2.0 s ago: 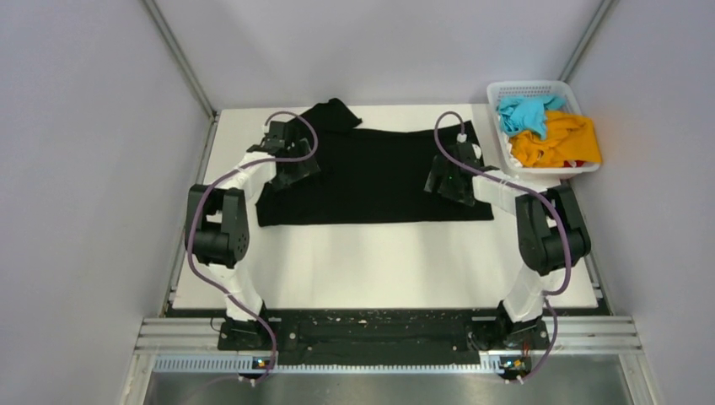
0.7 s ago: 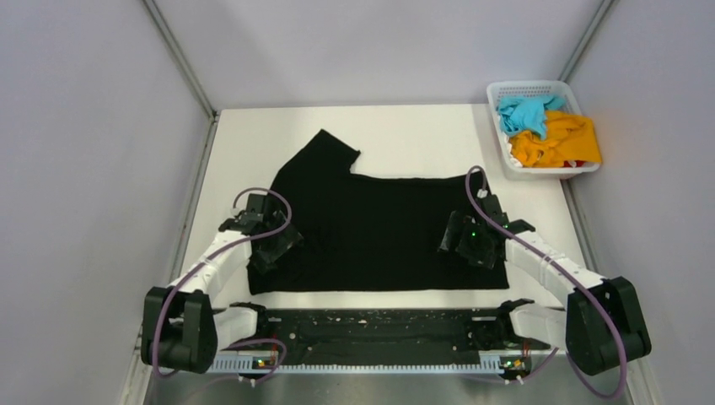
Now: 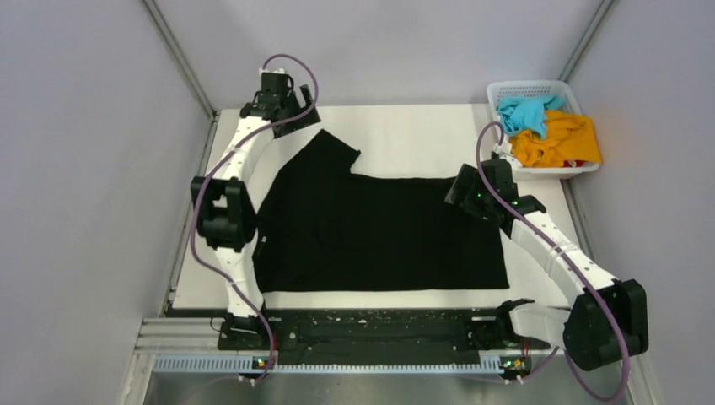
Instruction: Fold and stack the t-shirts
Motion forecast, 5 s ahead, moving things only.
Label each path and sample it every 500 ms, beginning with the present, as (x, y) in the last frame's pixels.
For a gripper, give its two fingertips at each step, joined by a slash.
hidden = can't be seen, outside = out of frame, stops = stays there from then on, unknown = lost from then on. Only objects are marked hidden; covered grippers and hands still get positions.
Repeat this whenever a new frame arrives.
robot's left gripper: (292, 131)/(319, 120) (306, 126)/(331, 120) (318, 128)/(338, 115) (321, 136)/(340, 127) (325, 142)/(325, 142) (321, 143)/(321, 143) (319, 138)/(319, 138) (317, 140)/(317, 140) (316, 139)/(316, 139) (312, 143)/(312, 143) (308, 172)/(308, 172)
robot's right gripper: (449, 195)/(479, 208) (449, 197)/(477, 211) (450, 199)/(478, 213) (452, 199)/(480, 213) (453, 201)/(482, 215) (460, 169)/(486, 183) (471, 167)/(491, 175) (477, 170)/(488, 174) (482, 173)/(483, 173) (479, 175)/(480, 175) (480, 186)/(480, 186)

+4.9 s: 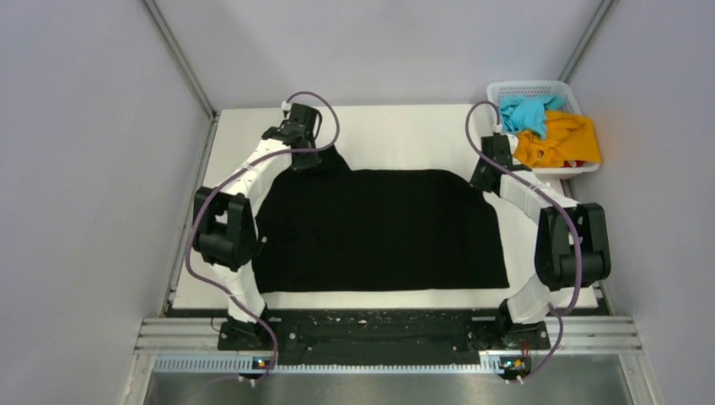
black t-shirt: (374, 228) (376, 239) (377, 244) (378, 247) (378, 247) (378, 247) (378, 247) (378, 247) (378, 247) (395, 219) (378, 202)
robot's left gripper: (309, 165)/(309, 165) (294, 197)/(294, 197) (286, 211)/(286, 211) (284, 236)/(284, 236) (276, 266)/(307, 252) (306, 231)/(335, 221) (327, 248)/(356, 242) (341, 271)/(370, 272) (309, 233)/(336, 220) (349, 167)/(372, 154) (383, 126)/(395, 109)
robot's right gripper: (478, 183)/(478, 183) (488, 198)/(489, 198) (496, 201)/(497, 202) (497, 206)/(497, 207) (490, 223)/(522, 235) (475, 208)/(507, 221) (473, 206)/(505, 218) (469, 207)/(501, 219) (427, 224)/(456, 227) (397, 242)/(423, 237) (365, 247)/(389, 237)

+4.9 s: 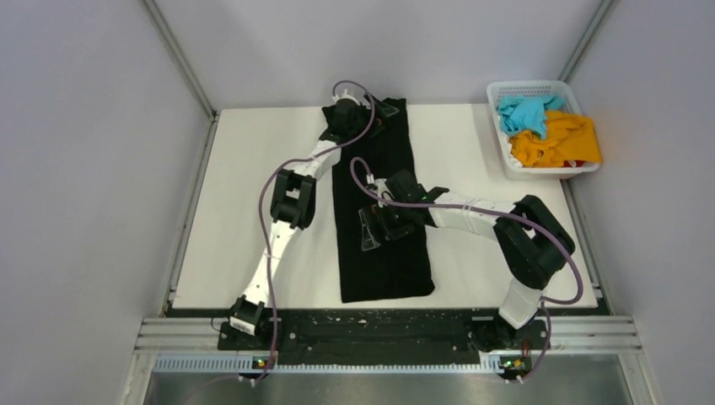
black t-shirt: (378, 202) (378, 202) (378, 202) (378, 202) (378, 202) (378, 202) (377, 205) (375, 194) (374, 178) (374, 169) (373, 166)
robot's left gripper: (384, 127)/(396, 110) (379, 121)/(393, 106) (363, 133)/(390, 126) (334, 284)/(360, 276) (333, 303)/(354, 294) (341, 299)/(353, 294) (347, 298)/(347, 298) (354, 276)/(354, 276) (352, 215)/(352, 215) (345, 179)/(345, 179) (340, 174)/(340, 174)
robot's right gripper: (364, 248)/(386, 238) (386, 225)/(415, 217) (420, 240)/(448, 241) (420, 274)/(440, 275) (428, 288)/(432, 288) (427, 288)/(429, 288) (427, 290)/(428, 290) (415, 271)/(416, 271) (409, 215)/(409, 215) (407, 177)/(408, 177) (408, 170)/(409, 170)

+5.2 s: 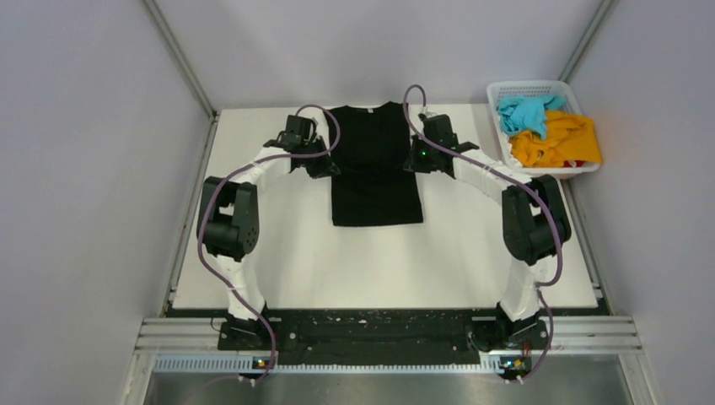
black t-shirt: (373, 166) (372, 164) (372, 164) (372, 164) (372, 164) (372, 165) (372, 166) (372, 172) (372, 203) (370, 183) (369, 175)
robot's left gripper: (338, 173)/(338, 173) (337, 170)/(338, 170) (320, 179)/(343, 167) (318, 208)/(340, 193) (327, 223)/(340, 215) (335, 221)/(335, 221) (336, 223)/(336, 223) (335, 231)/(335, 231) (329, 255)/(329, 255) (320, 193)/(320, 193) (320, 148)/(320, 148)
robot's right gripper: (406, 167)/(407, 167) (405, 167)/(407, 167) (398, 161)/(425, 166) (380, 178)/(404, 180) (402, 202)/(429, 206) (405, 208)/(430, 214) (410, 217)/(421, 220) (419, 227)/(419, 227) (423, 249)/(424, 249) (419, 179)/(420, 179) (418, 141)/(418, 141)

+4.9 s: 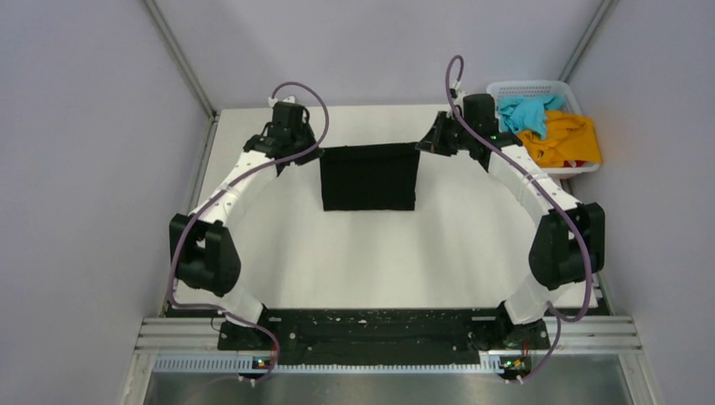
black t-shirt: (370, 177) (364, 165) (365, 162) (365, 159) (365, 159) (366, 159) (325, 153) (258, 143) stops
robot's left gripper: (320, 153)/(320, 153) (319, 137)/(319, 137) (326, 135)/(326, 135) (311, 134)/(334, 122) (314, 153)/(335, 144) (333, 154)/(335, 153) (297, 150)/(297, 150) (224, 132)/(224, 132) (218, 130)/(223, 128) (213, 119)/(241, 108) (280, 194)/(308, 182)
robot's right gripper: (418, 146)/(419, 146) (411, 134)/(411, 134) (411, 137)/(412, 137) (399, 126)/(418, 135) (410, 139)/(433, 149) (422, 149)/(447, 158) (430, 157)/(457, 164) (427, 149)/(454, 156) (427, 152)/(455, 159) (439, 152)/(468, 160) (454, 195)/(485, 204)

